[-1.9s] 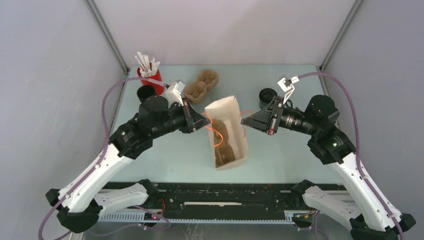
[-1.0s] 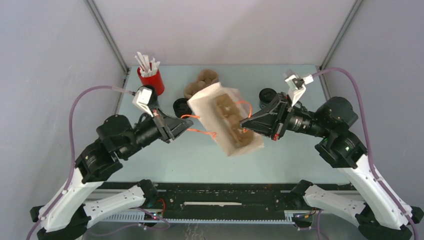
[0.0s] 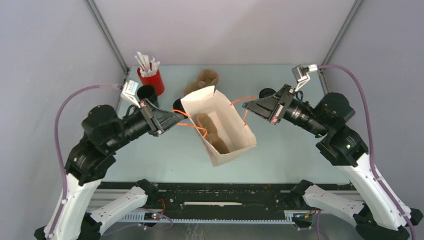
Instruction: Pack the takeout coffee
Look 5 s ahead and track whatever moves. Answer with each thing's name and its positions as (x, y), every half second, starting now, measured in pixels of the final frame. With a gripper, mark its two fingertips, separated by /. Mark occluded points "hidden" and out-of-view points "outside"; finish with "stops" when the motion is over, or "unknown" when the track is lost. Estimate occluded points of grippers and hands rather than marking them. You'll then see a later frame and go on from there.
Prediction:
paper bag with orange handles: (219, 126) (220, 134) (221, 142) (222, 150) (226, 127) (233, 140) (221, 136) (207, 131) (221, 127) (233, 143) (232, 139)
brown pulp cup carrier: (213, 135) hidden hidden hidden (233, 127) (237, 144) (226, 147) hidden (218, 133) (235, 151) (235, 147)
robot's left gripper: (184, 115)/(184, 115) (191, 111)/(191, 111) (192, 119)/(192, 119) (183, 118)/(183, 118) (195, 145)/(195, 145) (197, 151)/(197, 151) (202, 118)/(202, 118) (192, 128)/(192, 128) (181, 116)/(181, 116) (174, 115)/(189, 115) (190, 133)/(203, 133)
robot's right gripper: (243, 104)/(243, 104) (231, 109)/(231, 109) (232, 107)/(232, 107) (235, 105)/(235, 105) (233, 109)/(233, 109) (227, 133)/(227, 133) (248, 101)/(248, 101) (235, 122)/(235, 122) (234, 112)/(234, 112) (236, 120)/(236, 120) (240, 107)/(240, 107)

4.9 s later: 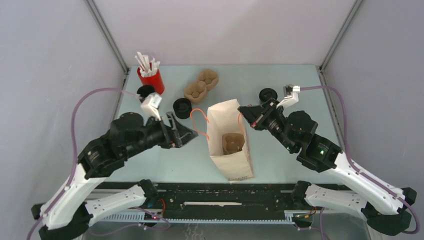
paper bag with orange handles: (230, 141) (243, 131) (243, 141) (232, 137) (225, 134) (225, 134) (225, 134) (224, 131) (215, 132) (211, 148) (213, 144)
brown pulp cup carrier: (233, 149) (247, 136) hidden hidden (222, 141) (222, 141) (222, 141) (219, 134) (219, 131) hidden (219, 143)
robot's left gripper: (185, 132)/(198, 132) (207, 133)/(215, 133) (213, 133)/(216, 133) (206, 121)/(206, 121) (175, 123)/(196, 123) (186, 127)/(198, 121) (191, 126)/(196, 123) (191, 113)/(191, 113) (193, 109)/(193, 109) (184, 127)/(184, 127) (189, 133)/(189, 133)
robot's right gripper: (240, 108)/(240, 108) (244, 107)/(244, 107) (245, 108)/(245, 108) (242, 115)/(247, 115) (253, 121)/(263, 116) (253, 123)/(264, 117) (260, 123)/(271, 118) (263, 120)/(274, 115) (260, 118)/(272, 114) (253, 122)/(268, 118) (258, 100)/(276, 99)

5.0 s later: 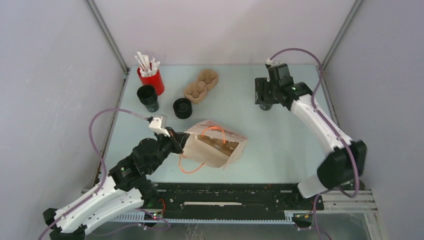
paper bag with orange handles: (213, 144) (212, 150) (213, 152) (213, 152) (213, 152) (213, 152) (213, 152) (213, 153) (212, 155) stops
black lidded coffee cup: (268, 99) (268, 99) (268, 99) (268, 99) (268, 99) (268, 99) (269, 99) (253, 94) (211, 145) hidden hidden
robot's right gripper: (258, 99)/(275, 98) (260, 91)/(278, 90) (261, 95)/(278, 95) (262, 93)/(277, 92) (264, 93)/(277, 92) (263, 93)/(278, 92) (264, 93)/(277, 93) (257, 85)/(273, 82) (220, 154)/(225, 135) (199, 172)/(204, 153) (215, 167)/(218, 150)

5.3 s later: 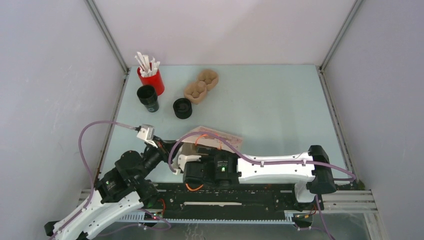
robot's left gripper: (183, 140)/(183, 140) (184, 145)/(184, 145) (186, 144)/(186, 144) (186, 145)/(186, 145) (186, 147)/(186, 147) (187, 148)/(187, 148) (187, 148)/(187, 148) (187, 148)/(187, 148) (187, 147)/(187, 147) stops
robot's right gripper: (216, 166)/(218, 149) (210, 168)/(212, 152) (214, 167)/(216, 151) (219, 172)/(220, 155) (223, 166)/(224, 150) (226, 162)/(227, 148) (222, 157)/(223, 143) (226, 154)/(227, 140) (224, 151)/(226, 137) stops

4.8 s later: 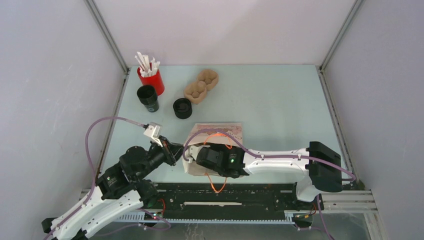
paper bag with orange handles: (213, 150) (214, 149) (215, 149) (218, 153) (221, 163) (221, 162) (220, 153) (219, 139) stops
brown pulp cup carrier: hidden hidden hidden hidden (220, 154) (220, 154) (220, 151) (219, 144) stops
robot's left gripper: (188, 145)/(188, 145) (188, 145)/(188, 145) (190, 147)/(190, 147) (194, 150)/(194, 150) (193, 154)/(193, 154) (195, 151)/(195, 151) (192, 141)/(192, 141) (181, 126)/(194, 128) (168, 123)/(183, 125) (164, 126)/(179, 129) (164, 129)/(179, 132)
robot's right gripper: (223, 149)/(225, 135) (226, 150)/(225, 135) (225, 149)/(223, 135) (227, 154)/(225, 139) (230, 165)/(228, 150) (230, 164)/(229, 148) (229, 159)/(229, 143) (227, 154)/(229, 138) stops

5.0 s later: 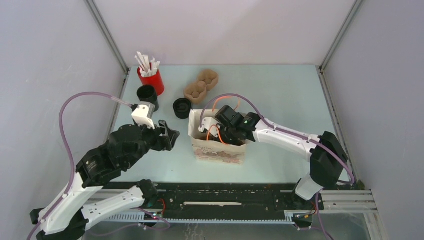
paper bag with orange handles: (219, 137) (224, 138) (233, 140) stops
brown pulp cup carrier: (219, 144) (224, 145) (231, 148) stops
black lidded coffee cup: hidden hidden hidden hidden (239, 127) (240, 113) (231, 102) (227, 101) (226, 106) (227, 116) (228, 121)
robot's left gripper: (164, 129)/(179, 131) (165, 132)/(179, 135) (178, 129)/(194, 132) (195, 125)/(206, 127) (197, 123)/(206, 124) (188, 111)/(200, 115) (213, 102)/(220, 113) (221, 106)/(220, 119) (220, 113)/(220, 120) (220, 122)/(220, 129) (220, 127)/(220, 134)
robot's right gripper: (224, 153)/(227, 140) (220, 152)/(224, 139) (229, 155)/(233, 142) (226, 150)/(232, 136) (229, 128)/(240, 116) (237, 104)/(250, 97) (239, 86)/(245, 78) (235, 87)/(237, 80) (233, 97)/(237, 89) (241, 116)/(245, 106) (238, 120)/(241, 111)

